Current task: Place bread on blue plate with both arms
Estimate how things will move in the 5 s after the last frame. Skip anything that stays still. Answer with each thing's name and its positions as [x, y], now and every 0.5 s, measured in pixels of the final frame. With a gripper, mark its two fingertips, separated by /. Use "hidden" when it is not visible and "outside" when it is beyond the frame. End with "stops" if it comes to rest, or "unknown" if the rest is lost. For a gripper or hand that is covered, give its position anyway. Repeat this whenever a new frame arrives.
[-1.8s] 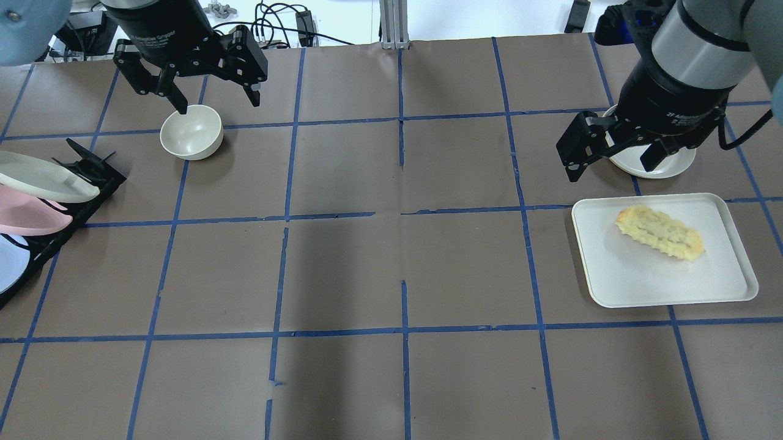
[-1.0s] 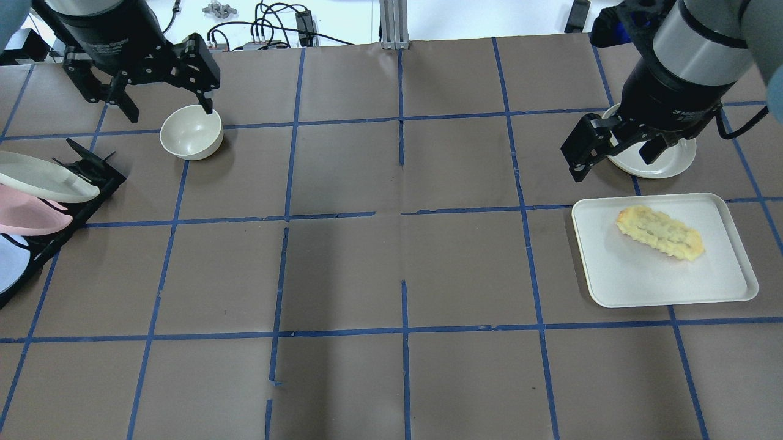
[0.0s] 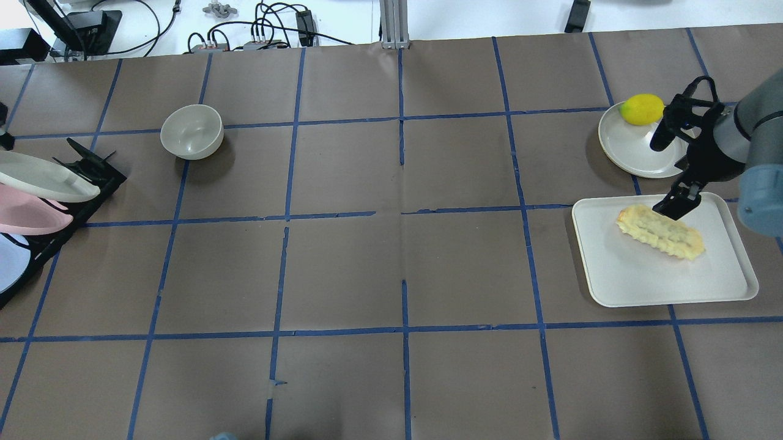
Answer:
yellow bread: [661, 232] [661, 232] [661, 232] [661, 232] [662, 234] [662, 237] [676, 238] [728, 236] [703, 231] [642, 205] [632, 206]
robot's left gripper: outside/[1, 152] outside outside outside outside outside outside outside outside outside outside
robot's right gripper: [659, 210]/[681, 170] [648, 230]/[668, 192] [640, 239]/[659, 202] [639, 239]/[657, 202] [636, 242]/[655, 205] [636, 242]/[654, 210] [652, 234]/[659, 224] [707, 220]/[711, 216] [679, 211]/[684, 208] [617, 182]/[623, 179] [589, 184]/[595, 181]

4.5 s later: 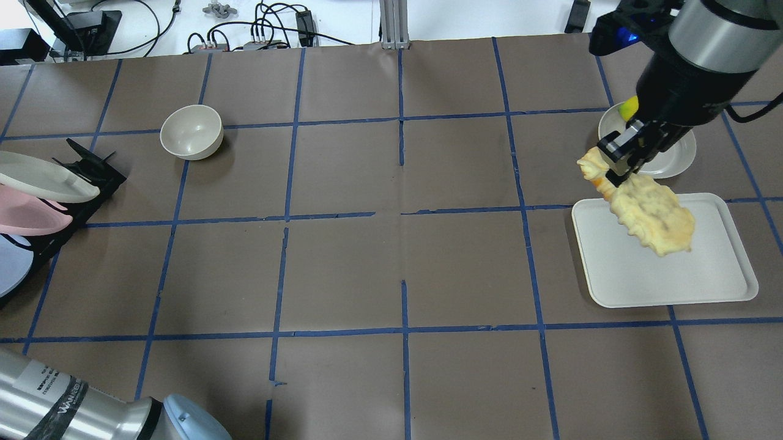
yellow bread: [640, 204] [632, 206] [624, 208] [617, 210] [618, 210] [618, 210] [620, 210] [620, 210] [576, 204] [527, 196] [480, 191]
blue plate: [4, 262] hidden hidden hidden [83, 228] [242, 210] [349, 203] [384, 208] [389, 219] [389, 231] [390, 241]
robot's left gripper: outside outside outside outside [27, 220]/[29, 220] [209, 204]/[211, 204] [303, 202]/[305, 201] [338, 208]/[340, 207] [335, 215]/[358, 207] [276, 189]/[317, 174] [208, 161]/[263, 148]
robot's right gripper: [615, 182]/[621, 179] [589, 184]/[595, 181] [588, 187]/[595, 184] [589, 188]/[596, 184] [589, 188]/[597, 184] [590, 188]/[597, 184] [592, 188]/[600, 184] [592, 188]/[600, 184] [590, 187]/[598, 183] [543, 169]/[551, 165] [454, 169]/[462, 165]

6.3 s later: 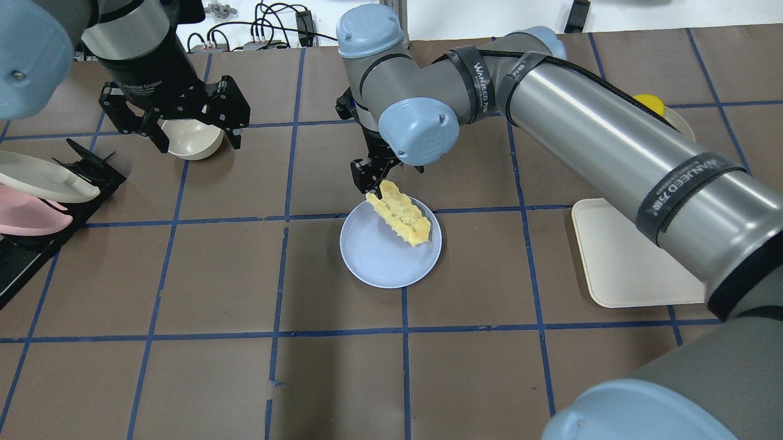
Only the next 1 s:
robot's right gripper: [382, 193]/[421, 169] [460, 172]/[503, 144] [571, 176]/[627, 157]

